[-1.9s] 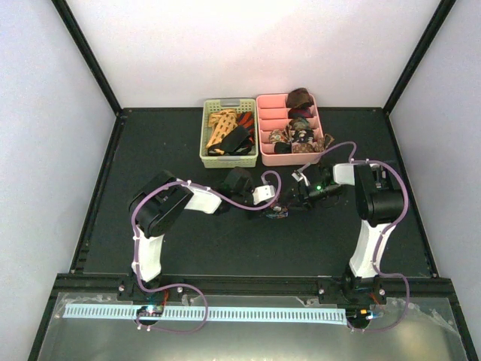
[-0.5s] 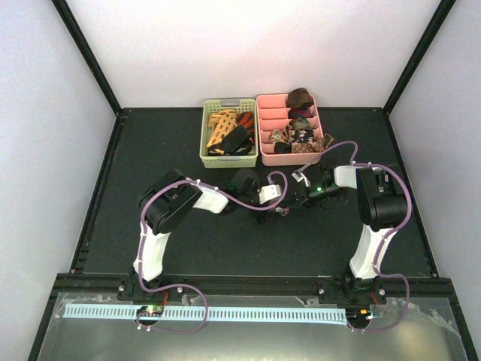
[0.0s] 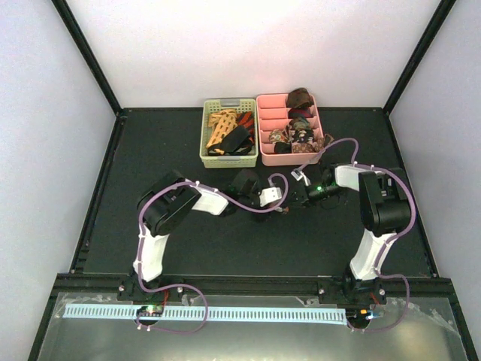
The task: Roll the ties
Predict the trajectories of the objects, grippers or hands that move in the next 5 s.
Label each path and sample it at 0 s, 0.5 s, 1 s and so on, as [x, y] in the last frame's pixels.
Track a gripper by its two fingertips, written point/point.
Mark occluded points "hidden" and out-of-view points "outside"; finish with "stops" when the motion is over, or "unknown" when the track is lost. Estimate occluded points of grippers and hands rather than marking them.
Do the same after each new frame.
dark patterned rolled tie: [279, 207] [280, 193] [280, 179] [280, 142] [279, 105] [278, 111] [279, 114] [280, 118] [280, 119] stops
left gripper: [282, 208]/[271, 218] [268, 206]/[259, 214] [255, 204]/[248, 210] [255, 203]/[248, 209] [255, 202]/[247, 208] [256, 194]/[249, 201] [260, 177]/[252, 185] [264, 161]/[255, 169] [272, 162]/[259, 169] [276, 173]/[260, 176] [279, 177]/[262, 179]
right gripper: [283, 202]/[285, 209] [282, 189]/[285, 196] [282, 175]/[285, 182] [281, 138]/[283, 146] [280, 102]/[281, 110] [278, 107]/[280, 115] [279, 111]/[281, 119] [279, 115]/[282, 123] [280, 117]/[282, 124] stops

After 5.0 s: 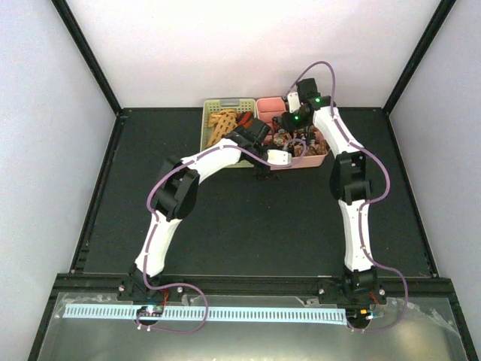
dark patterned rolled tie: [282, 122] [291, 137] [290, 138] [289, 144] [287, 147] stops
pink divided organizer tray: [292, 132] [299, 153] stops
left gripper: [279, 177]/[262, 179] [290, 202]/[272, 205] [262, 182]/[249, 189] [253, 179]/[239, 187] [250, 180]/[236, 189] [248, 180]/[234, 189] [246, 178]/[233, 187] [245, 177]/[232, 186] [244, 177]/[231, 186] [243, 176]/[230, 186] [242, 173]/[228, 183]
right gripper: [281, 120]/[283, 127] [289, 134]/[294, 141] [289, 136]/[294, 141] [288, 141]/[293, 146] [285, 146]/[292, 150] [284, 147]/[291, 151] [284, 149]/[291, 152] stops

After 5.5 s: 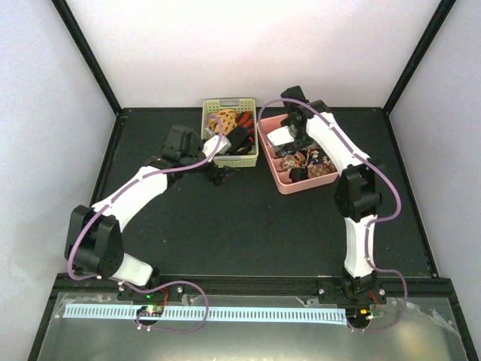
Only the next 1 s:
left gripper: [240, 170]/[225, 181] [223, 151]/[209, 160] [217, 147]/[204, 157]
right gripper: [287, 150]/[295, 149] [301, 135]/[310, 137] [308, 164]/[316, 173]

